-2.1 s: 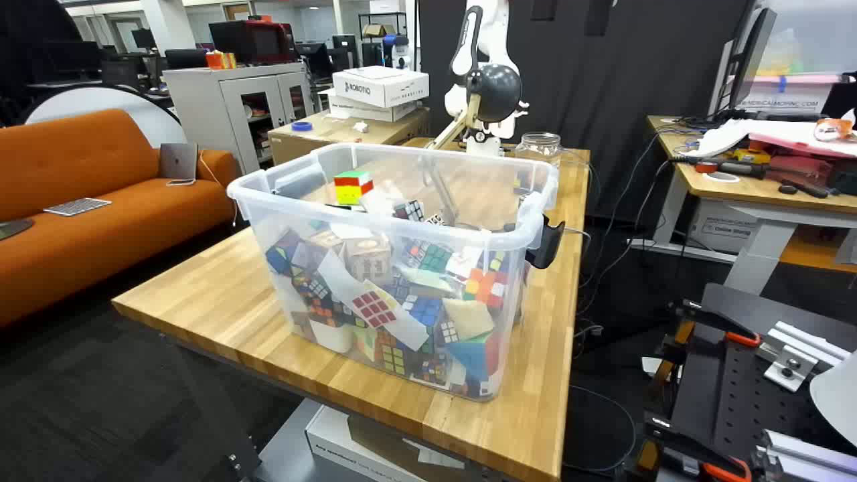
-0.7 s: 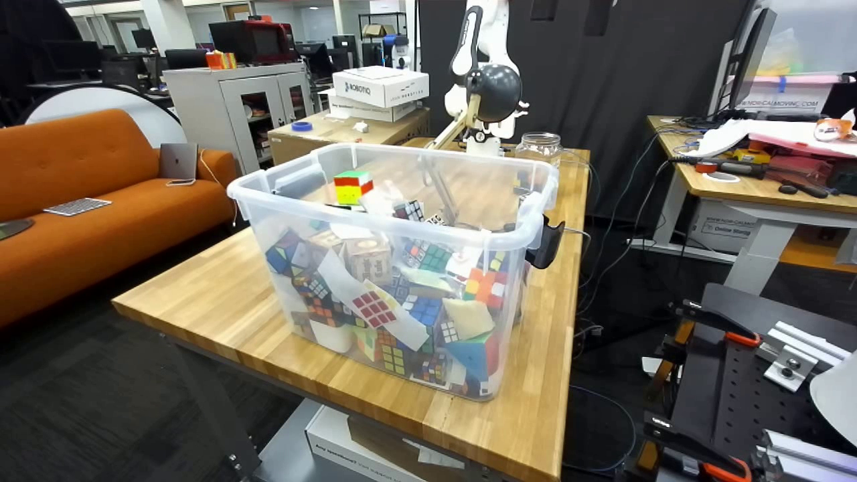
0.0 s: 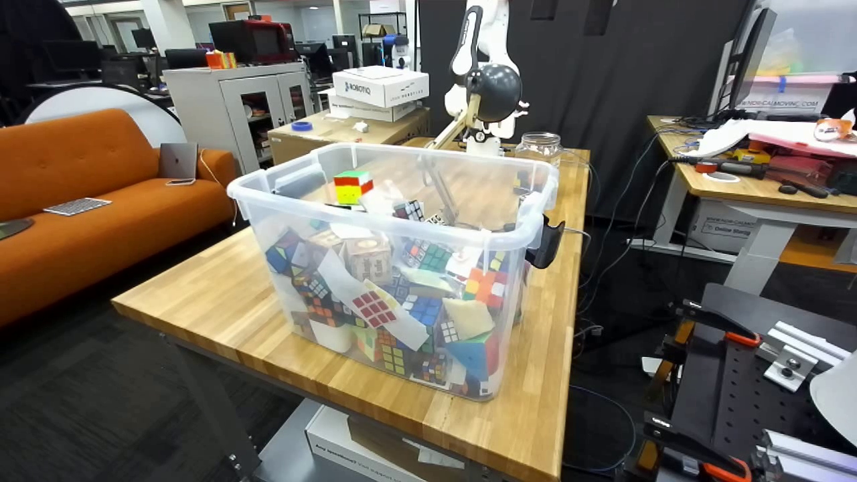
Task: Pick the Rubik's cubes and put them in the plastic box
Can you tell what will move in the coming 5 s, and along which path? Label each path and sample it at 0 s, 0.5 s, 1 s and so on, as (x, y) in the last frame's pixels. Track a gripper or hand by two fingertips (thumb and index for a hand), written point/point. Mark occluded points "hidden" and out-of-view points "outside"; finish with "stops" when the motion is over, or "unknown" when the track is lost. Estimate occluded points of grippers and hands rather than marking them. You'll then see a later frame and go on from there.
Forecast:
clear plastic box: (395, 265) (395, 265) (395, 265) (395, 265) (395, 265) (379, 267) (363, 269) (348, 270) stops
green-faced Rubik's cube: hidden hidden hidden hidden hidden hidden hidden hidden hidden (497, 224) (517, 241)
white VR controller: hidden hidden hidden hidden (1, 234) (70, 206) (139, 177) (202, 154) (184, 207) (165, 260) (174, 320)
hand on the left: outside outside outside outside (3, 248)/(16, 225) (69, 229)/(111, 207) (136, 211)/(205, 188) (196, 197)/(293, 176) (161, 245)/(292, 242) (125, 292)/(291, 308) (165, 335)/(291, 376)
hand on the right: outside outside outside outside (228, 218)/(240, 178) (255, 212)/(269, 185) (282, 205)/(299, 192) (313, 200)/(332, 199) (387, 210)/(407, 207) (460, 220)/(481, 215) (484, 209)/(509, 204)

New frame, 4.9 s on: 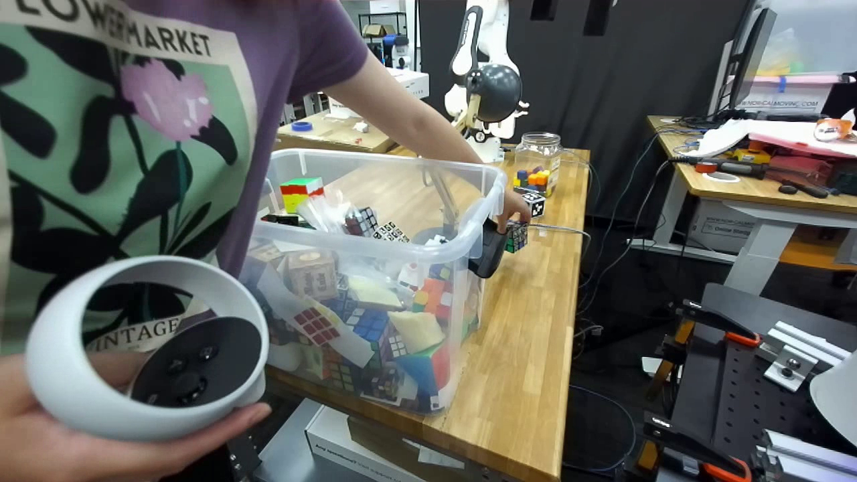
clear plastic box: (348, 270) (348, 271) (343, 277) (350, 280) (360, 272) (368, 257) stops
white VR controller: (149, 351) (245, 239) (340, 185) (350, 175) (319, 173) (270, 219) (110, 368) hidden hidden hidden hidden
hand on the left: (145, 361)/(269, 408) (221, 267)/(348, 291) (321, 217)/(406, 210) (331, 208)/(417, 196) (300, 204)/(380, 200) (237, 244)/(330, 270) (34, 375)/(167, 475) outside outside outside outside
hand on the right: (501, 232)/(526, 224) (434, 155)/(458, 155) (308, 165)/(335, 158) (314, 166)/(343, 158) (327, 153)/(354, 153) (352, 152)/(362, 145) (252, 182)/(269, 175) outside outside outside outside

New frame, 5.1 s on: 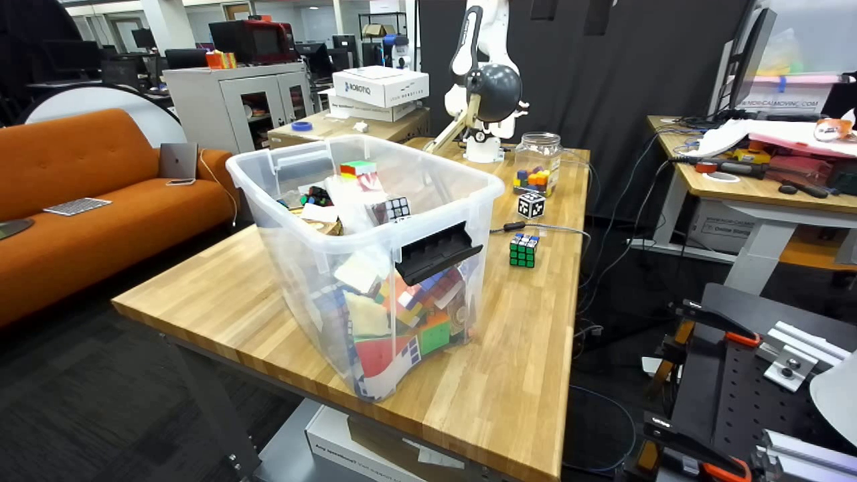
gripper: (589, 33)/(544, 20) (589, 33)/(544, 20) (604, 37)/(557, 29) (604, 43)/(558, 37) (593, 53)/(546, 47) (571, 126)/(526, 127) (568, 126)/(522, 127) (564, 142)/(520, 143) (557, 175)/(515, 180) (556, 174)/(513, 179) (563, 202)/(522, 207)

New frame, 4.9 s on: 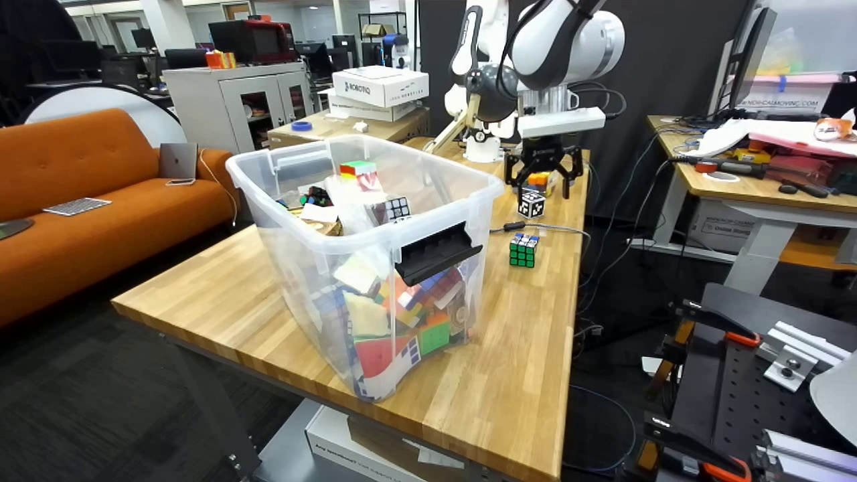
green-faced Rubik's cube: (524, 250) (524, 250) (524, 250) (523, 250) (522, 250) (521, 250) (523, 251) (521, 247) (512, 221) (511, 183) (483, 128)
gripper: (563, 197)/(522, 202) (554, 218)/(514, 222) (552, 217)/(513, 222) (551, 239)/(512, 242) (536, 236)/(499, 237) (540, 240)/(503, 241) (546, 247)/(508, 248) (535, 249)/(510, 250) (523, 225)/(498, 225) (526, 187)/(497, 184) (505, 124)/(472, 116)

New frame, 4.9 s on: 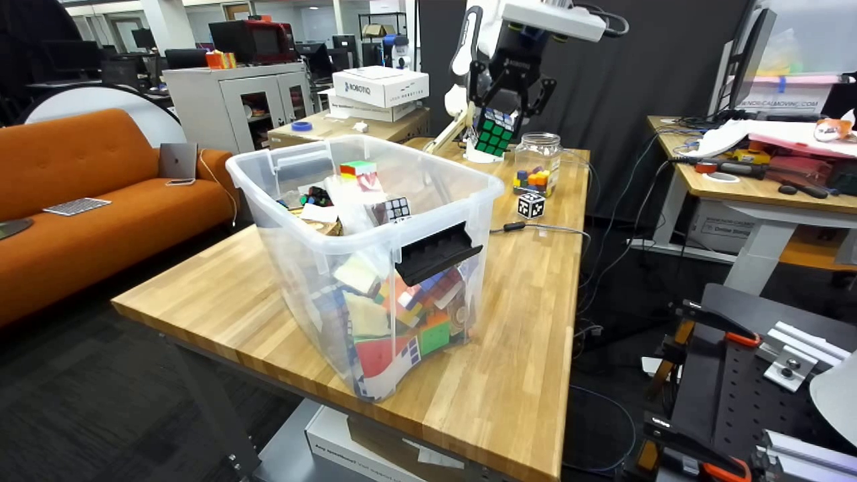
green-faced Rubik's cube: (494, 133) (454, 114) (433, 163) (420, 199) hidden hidden hidden hidden hidden hidden hidden
gripper: (512, 138)/(481, 131) (478, 118)/(447, 109) (448, 156)/(420, 152) (445, 207)/(419, 209) (438, 206)/(402, 211) (442, 143)/(399, 135) (485, 120)/(443, 105) (515, 165)/(474, 154) (511, 164)/(471, 153) (510, 170)/(470, 160) (497, 197)/(457, 192)

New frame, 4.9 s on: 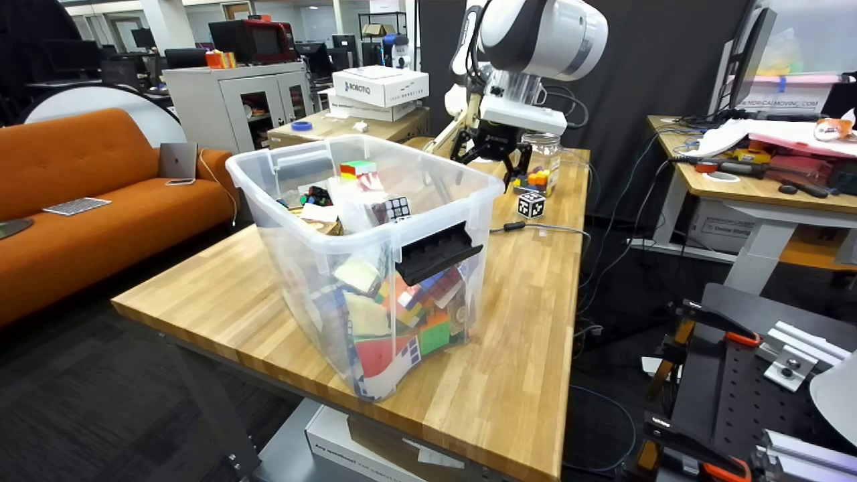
gripper: (501, 191)/(460, 184) (489, 202)/(450, 200) (489, 218)/(450, 218) (494, 225)/(456, 227) (494, 226)/(456, 229) (493, 225)/(456, 227) (489, 240)/(452, 244) (480, 250)/(443, 253) (482, 249)/(446, 253) (487, 250)/(452, 254) (475, 244)/(447, 246)

